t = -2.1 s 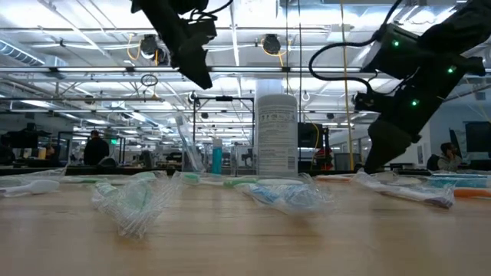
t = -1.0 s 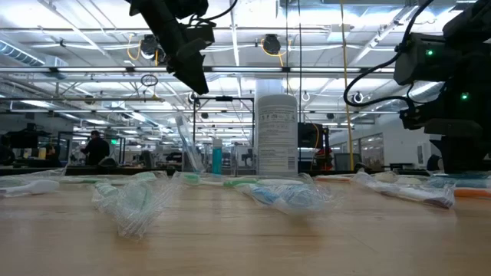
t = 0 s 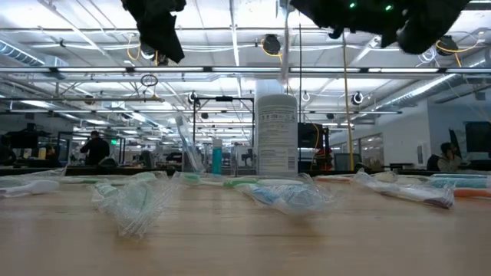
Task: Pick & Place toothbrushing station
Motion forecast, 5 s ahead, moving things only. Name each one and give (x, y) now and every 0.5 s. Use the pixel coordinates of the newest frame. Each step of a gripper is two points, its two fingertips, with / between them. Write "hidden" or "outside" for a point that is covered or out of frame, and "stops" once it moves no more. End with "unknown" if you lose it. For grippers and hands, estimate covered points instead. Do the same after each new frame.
pink wrapped toothbrush: (285, 41) (242, 98) (242, 119) (244, 136) (242, 145) (237, 146) stops
robot's left gripper: (180, 62)/(183, 58) (169, 65)/(175, 65) (164, 67)/(170, 67) (164, 67)/(170, 67) (164, 69)/(169, 70) (165, 74)/(171, 72) (153, 96)/(159, 90) (133, 132)/(139, 123) (123, 164)/(126, 162) (132, 173)/(133, 174) (158, 158)/(162, 153)
robot's right gripper: (290, 4)/(290, 4) (232, 60)/(232, 60) (232, 86)/(232, 86) (235, 108)/(237, 107) (241, 112)/(249, 106) (269, 90)/(275, 85) (311, 85)/(316, 80) (316, 46)/(324, 45) stops

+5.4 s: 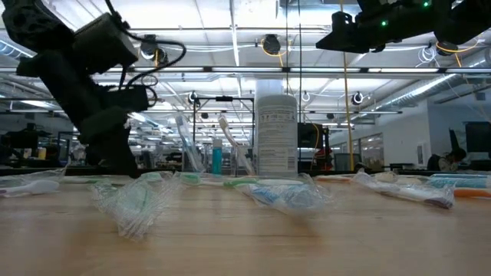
pale green wrapped toothbrush: (111, 179) (124, 176) (152, 140) (186, 101) (199, 118) (204, 130) (200, 136) (196, 142) (199, 143) (203, 143) (205, 143)
robot's left gripper: (137, 175)/(140, 176) (142, 186)/(144, 188) (189, 130)/(190, 129) (191, 72)/(191, 71) (212, 89)/(212, 89) (219, 110)/(219, 110) (210, 102)/(211, 102) (197, 120)/(203, 122) (194, 107)/(202, 109) (189, 90)/(196, 91) (192, 89)/(199, 91)
robot's right gripper: (317, 45)/(324, 47) (317, 45)/(324, 47) (317, 45)/(324, 46) (317, 45)/(324, 46) (317, 43)/(325, 44) (316, 47)/(324, 48) (316, 49)/(324, 50) (316, 50)/(324, 52) (316, 50)/(324, 52) (302, 36)/(302, 40) (278, 76)/(276, 78)

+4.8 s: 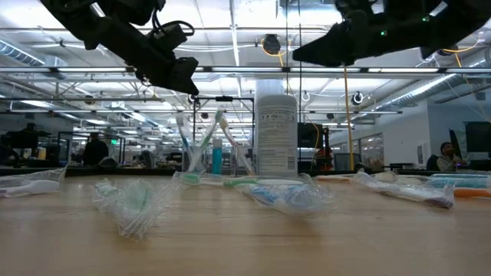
green and white wrapped toothbrush: (242, 181) (242, 181) (242, 181) (241, 167) (245, 106) (243, 83) (238, 111) (238, 124) (235, 118) (233, 103) (230, 106)
robot's right gripper: (292, 54)/(291, 57) (241, 117)/(240, 118) (217, 183)/(218, 180) (221, 165)/(221, 165) (238, 76)/(238, 76) (238, 75)/(238, 75) (238, 106)/(238, 106) (235, 116)/(235, 116) (232, 104)/(232, 104) (233, 76)/(233, 76) (232, 96)/(232, 96)

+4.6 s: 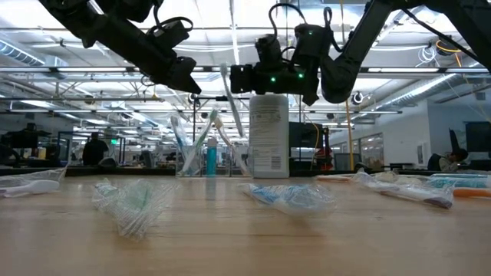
green and white wrapped toothbrush: (232, 100) (230, 107) (231, 119) (231, 115) (232, 122) (232, 132) (239, 136) (238, 141) stops
robot's left gripper: (195, 88)/(201, 90) (195, 87)/(201, 90) (197, 88)/(203, 90) (197, 88)/(203, 90) (198, 87)/(203, 89) (198, 87)/(203, 89) (189, 111)/(193, 114) (189, 128)/(192, 130) (188, 145)/(189, 147) (192, 139)/(193, 141) (184, 147)/(184, 147)
robot's right gripper: (231, 77)/(231, 77) (229, 91)/(229, 91) (221, 93)/(221, 93) (224, 94)/(224, 93) (221, 91)/(221, 91) (224, 111)/(224, 111) (238, 117)/(238, 117) (241, 137)/(244, 133) (245, 131)/(249, 125) stops

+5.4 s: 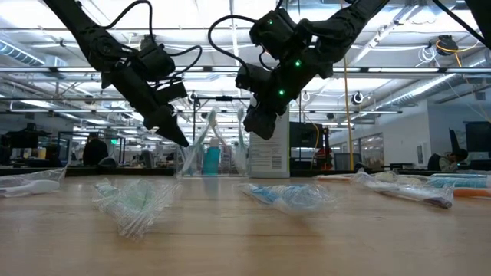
pale green wrapped toothbrush: (199, 143) (194, 141) (189, 139) stops
robot's left gripper: (188, 144)/(188, 145) (182, 141)/(182, 141) (176, 135)/(176, 135) (175, 133)/(175, 132) (177, 137)/(175, 135) (187, 107)/(185, 102) (144, 99)/(143, 89) (56, 132)/(69, 125) outside (4, 184)/(8, 184) (26, 170)/(29, 168)
robot's right gripper: (246, 129)/(250, 123) (248, 124)/(250, 117) (284, 100)/(286, 95) (317, 96)/(315, 98) (317, 92)/(315, 94) (316, 98)/(315, 100) (314, 129)/(314, 127) (314, 131)/(314, 129) (305, 120)/(305, 119) (305, 120)/(305, 119) (307, 124)/(308, 123)

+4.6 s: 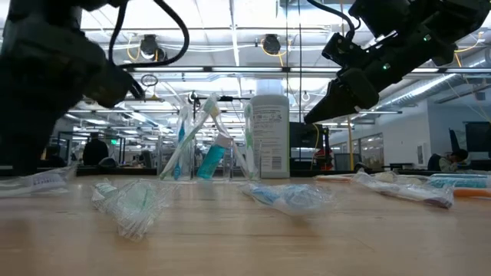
white and purple wrapped toothbrush: (20, 186) (18, 186) (15, 186) (47, 170) (129, 130) (194, 101) (191, 113) (188, 125) (184, 135) stops
robot's left gripper: (14, 172)/(17, 171) (25, 171)/(30, 169) (10, 179)/(17, 180) (43, 191)/(44, 191) (211, 56)/(212, 55) (213, 85)/(215, 85) (203, 99)/(207, 99) (199, 98)/(207, 101) (229, 82)/(236, 84) (235, 119)/(238, 126) (220, 127)/(223, 135)

